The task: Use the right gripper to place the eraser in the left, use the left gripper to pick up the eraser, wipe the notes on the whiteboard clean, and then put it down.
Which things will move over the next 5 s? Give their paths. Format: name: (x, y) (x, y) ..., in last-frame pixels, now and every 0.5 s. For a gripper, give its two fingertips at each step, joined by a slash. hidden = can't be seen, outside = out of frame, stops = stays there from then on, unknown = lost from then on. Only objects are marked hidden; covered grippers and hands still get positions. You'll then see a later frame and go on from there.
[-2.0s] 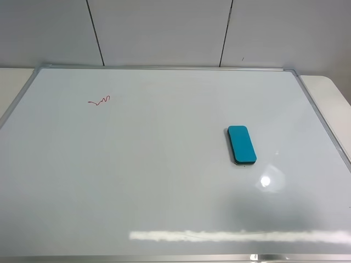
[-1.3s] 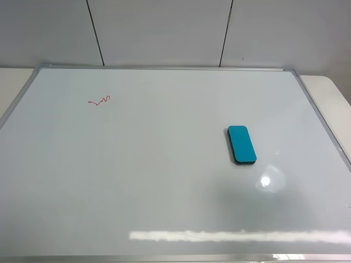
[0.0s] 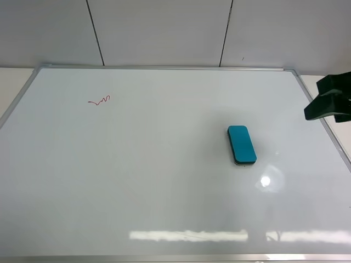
teal whiteboard eraser: (242, 145) (242, 145) (242, 145) (242, 145) (242, 145) (234, 143) (216, 140) (180, 142) (136, 148) (103, 155) (85, 157)
right gripper: (305, 118)/(307, 120) (278, 117)/(281, 118) (249, 129)/(252, 130) (243, 140)/(246, 141) (243, 140)/(246, 141) (230, 139)/(233, 140) (212, 136)/(215, 137) (177, 137)/(179, 137) (132, 143)/(135, 143) (98, 151)/(101, 151) (81, 149)/(84, 149)

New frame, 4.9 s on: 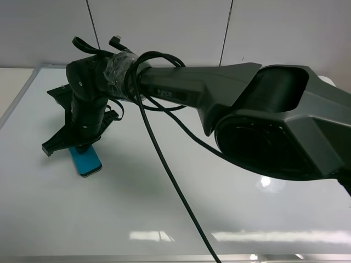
teal whiteboard eraser: (84, 157) (89, 154) (93, 150) (96, 148) stops
right gripper: (79, 152)/(82, 153) (93, 129)/(96, 129) (107, 105)/(111, 104) (149, 70)/(154, 69) (228, 21)/(232, 20) outside outside outside outside outside outside

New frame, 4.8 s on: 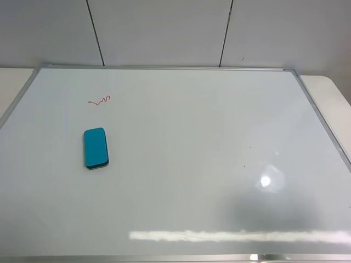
left gripper: outside outside outside outside outside outside outside (0, 124)/(43, 111) (16, 129)/(65, 118) (41, 136)/(91, 127) (62, 140)/(109, 134)

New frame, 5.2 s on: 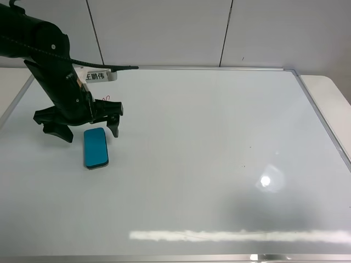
teal whiteboard eraser: (96, 148) (96, 148) (96, 148) (96, 148) (96, 148) (96, 148) (97, 148) (96, 150) (86, 140) (70, 105) (62, 92)
left gripper: (71, 142)/(116, 137) (67, 143)/(113, 137) (76, 149)/(120, 144) (77, 151)/(121, 144) (77, 150)/(120, 143) (77, 150)/(119, 143) (82, 150)/(116, 144) (86, 150)/(108, 146) (76, 138)/(99, 137) (61, 102)/(85, 103) (54, 89)/(77, 90)

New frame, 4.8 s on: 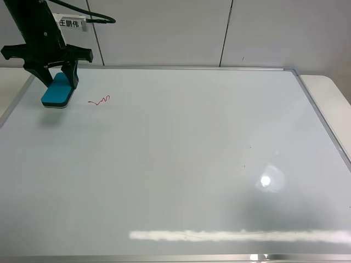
teal whiteboard eraser: (59, 90) (69, 96) (79, 101) (80, 102) (94, 102) (89, 102) (83, 101) (70, 100) (69, 96) (90, 93) (73, 120)
left gripper: (50, 87)/(75, 88) (61, 93)/(83, 94) (72, 99)/(90, 99) (73, 100)/(92, 101) (87, 100)/(105, 101) (82, 100)/(100, 101) (76, 99)/(95, 100) (62, 98)/(81, 99) (62, 93)/(82, 95) (83, 89)/(105, 92) (64, 116)/(87, 117)

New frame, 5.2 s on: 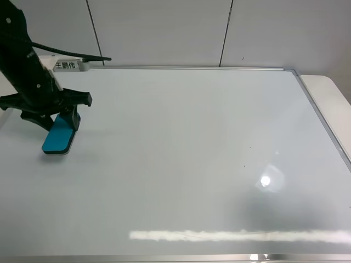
teal whiteboard eraser: (61, 134) (41, 164) (44, 167) (37, 176) stops
left gripper: (52, 130)/(76, 130) (33, 162)/(57, 160) (36, 163)/(59, 162) (28, 174)/(53, 172) (25, 173)/(54, 171) (10, 157)/(58, 154) (0, 118)/(42, 113) outside outside outside outside

